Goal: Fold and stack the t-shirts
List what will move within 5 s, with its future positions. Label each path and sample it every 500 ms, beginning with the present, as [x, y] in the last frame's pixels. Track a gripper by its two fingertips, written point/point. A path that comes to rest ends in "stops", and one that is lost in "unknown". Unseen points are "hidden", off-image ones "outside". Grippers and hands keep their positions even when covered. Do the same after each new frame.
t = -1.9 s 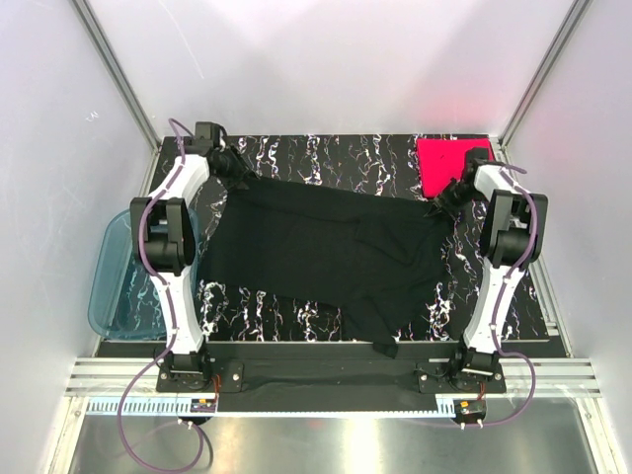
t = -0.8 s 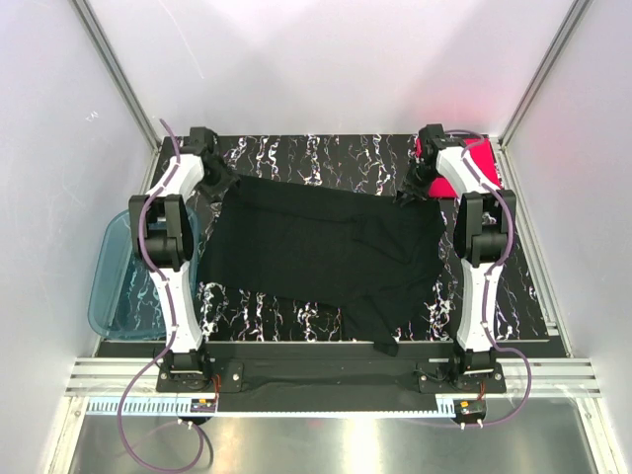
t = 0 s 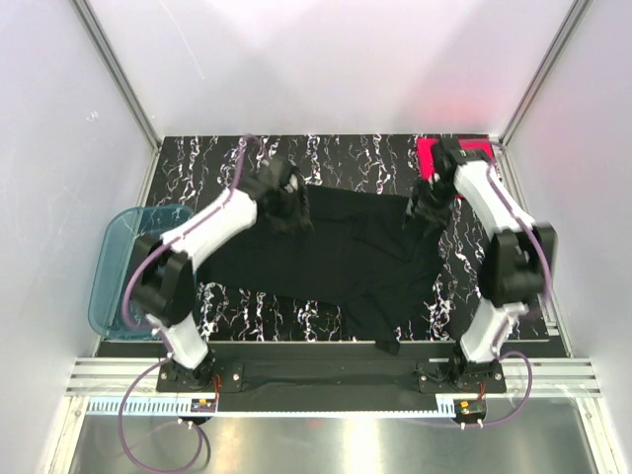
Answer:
robot's left gripper: [296, 231]/[312, 228] [329, 312]/[351, 316] [335, 331]/[353, 332] [350, 330]/[352, 330] [347, 300]/[347, 300] [331, 280]/[331, 280] [329, 282]/[329, 282] [329, 281]/[329, 281] [331, 281]/[331, 281] [329, 282]/[332, 280] [293, 288]/[310, 283]
robot's right gripper: [405, 227]/[424, 235] [405, 284]/[422, 293] [405, 278]/[423, 286] [405, 277]/[422, 286] [400, 281]/[414, 288] [382, 292]/[392, 295] [347, 315]/[365, 311] [341, 330]/[351, 326] [335, 335]/[346, 330] [346, 328]/[346, 328] [363, 335]/[363, 335]

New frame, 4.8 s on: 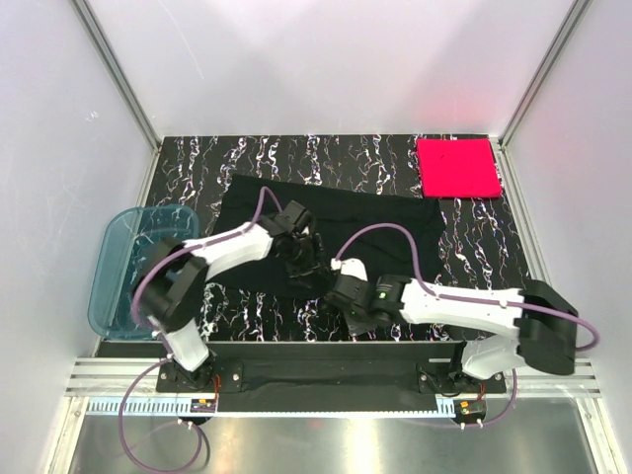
black t-shirt: [329, 249] [329, 249] [331, 250] [335, 252] [335, 252] [335, 252] [335, 250] [336, 245] [336, 240] [335, 236] [334, 234]
robot's left gripper: [312, 285]/[330, 278] [260, 284]/[276, 277] [225, 289]/[241, 278] [215, 295]/[230, 283] [207, 315]/[219, 305] [217, 303]/[230, 294] [230, 296]/[230, 296] [225, 283]/[225, 283] [227, 253]/[227, 253] [226, 236]/[226, 236] [231, 227]/[231, 227]
robot's right gripper: [354, 327]/[354, 327] [378, 334]/[378, 334] [415, 315]/[415, 315] [435, 298]/[435, 298] [435, 298]/[435, 298] [435, 299]/[435, 299] [427, 298]/[427, 298] [429, 263]/[429, 263] [425, 232]/[425, 232] [420, 215]/[420, 215] [422, 203]/[422, 203]

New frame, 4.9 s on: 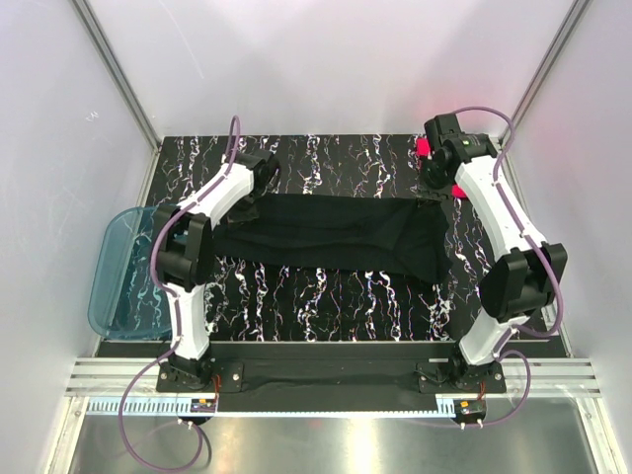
black t-shirt: [334, 234] [333, 231] [333, 231] [332, 230] [332, 229] [332, 229] [332, 232] [333, 241] [338, 248] [342, 252] [343, 252]
robot's left gripper: [230, 228]/[230, 228] [228, 224]/[228, 224] [231, 222]/[231, 222] [231, 219]/[231, 219] [220, 202]/[246, 199] [253, 231]/[270, 230] [265, 244]/[277, 244] [263, 260]/[277, 260] [264, 254]/[284, 255] [237, 251]/[258, 248] [232, 254]/[247, 251]
robot's right gripper: [422, 205]/[422, 205] [423, 201]/[423, 201] [420, 202]/[420, 202] [419, 198]/[419, 198] [402, 181]/[415, 187] [410, 205]/[427, 213] [413, 248]/[414, 248] [433, 268]/[438, 271] [427, 240]/[438, 246] [431, 267]/[438, 273] [423, 242]/[434, 248]

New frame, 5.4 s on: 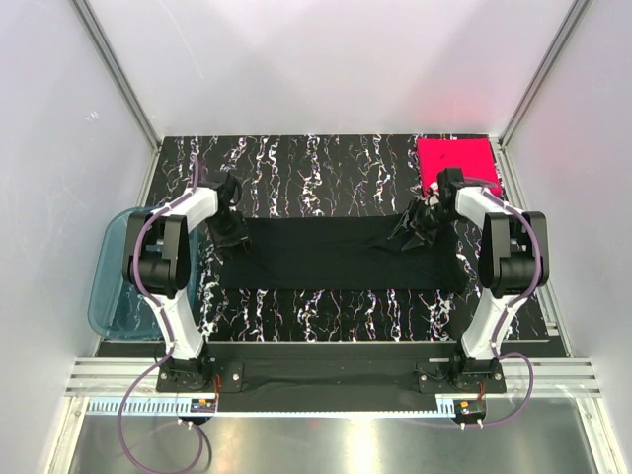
black t-shirt: [343, 252] [343, 252] [343, 252] [341, 252] [338, 252] [335, 252] [327, 249] [327, 249] [327, 247] [311, 234] [307, 231]
robot's left gripper: [232, 257]/[247, 252] [232, 257]/[247, 252] [233, 253]/[249, 248] [243, 227]/[268, 226] [264, 234]/[293, 243] [257, 258]/[287, 264] [298, 294]/[328, 292] [319, 207]/[346, 209] [329, 209]/[350, 214] [294, 187]/[316, 185] [270, 195]/[297, 193]
robot's right gripper: [390, 238]/[402, 248] [389, 244]/[390, 245] [363, 189]/[373, 201] [403, 245]/[422, 254] [397, 238]/[417, 249] [368, 222]/[390, 228] [329, 184]/[353, 184] [394, 188]/[426, 194] [412, 243]/[447, 249] [387, 249]/[421, 254] [342, 283]/[365, 284]

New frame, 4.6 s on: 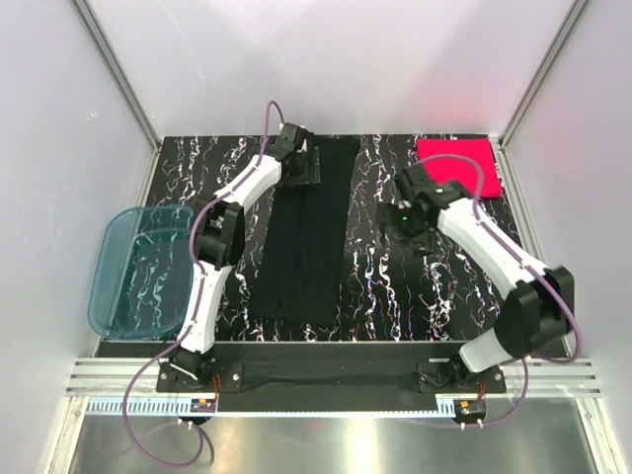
black t-shirt: [307, 231] [307, 231] [307, 231] [309, 233] [316, 236] [324, 235] stops
robot's left gripper: [294, 185]/[317, 183] [260, 212]/[287, 210] [237, 279]/[264, 276] [237, 287]/[263, 284] [257, 322]/[283, 314] [264, 295]/[289, 287] [280, 231]/[300, 225] [295, 167]/[300, 164] [297, 159]/[299, 156] [287, 157]/[292, 149] [274, 146]/[289, 133]
robot's right gripper: [378, 252]/[411, 256] [339, 289]/[361, 289] [323, 309]/[342, 310] [333, 323]/[333, 323] [351, 327]/[351, 327] [373, 304]/[384, 307] [348, 252]/[352, 253] [346, 163]/[347, 164] [338, 171]/[338, 171] [362, 162]/[362, 162] [371, 175]/[382, 182]

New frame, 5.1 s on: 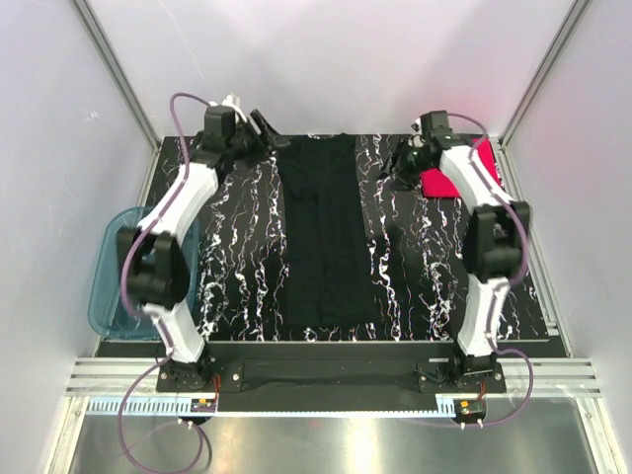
black t-shirt: [325, 233] [325, 233] [325, 233] [325, 233] [325, 233] [324, 235] [323, 238] [319, 212] [320, 206] [320, 197] [320, 193]
robot's left gripper: [273, 156]/[288, 144] [272, 297]/[292, 288] [275, 319]/[290, 311] [287, 321]/[297, 314] [289, 322]/[294, 319] [287, 323]/[287, 323] [283, 326]/[283, 326] [281, 238]/[281, 238] [282, 218]/[282, 218] [286, 205]/[286, 205] [284, 194]/[290, 191]
robot's right gripper: [374, 181]/[387, 189] [375, 294]/[392, 301] [377, 312]/[386, 318] [373, 308]/[382, 315] [369, 309]/[378, 315] [374, 314]/[374, 314] [375, 320]/[375, 320] [359, 231]/[359, 231] [355, 213]/[355, 213] [353, 208]/[353, 208] [357, 194]/[362, 198]

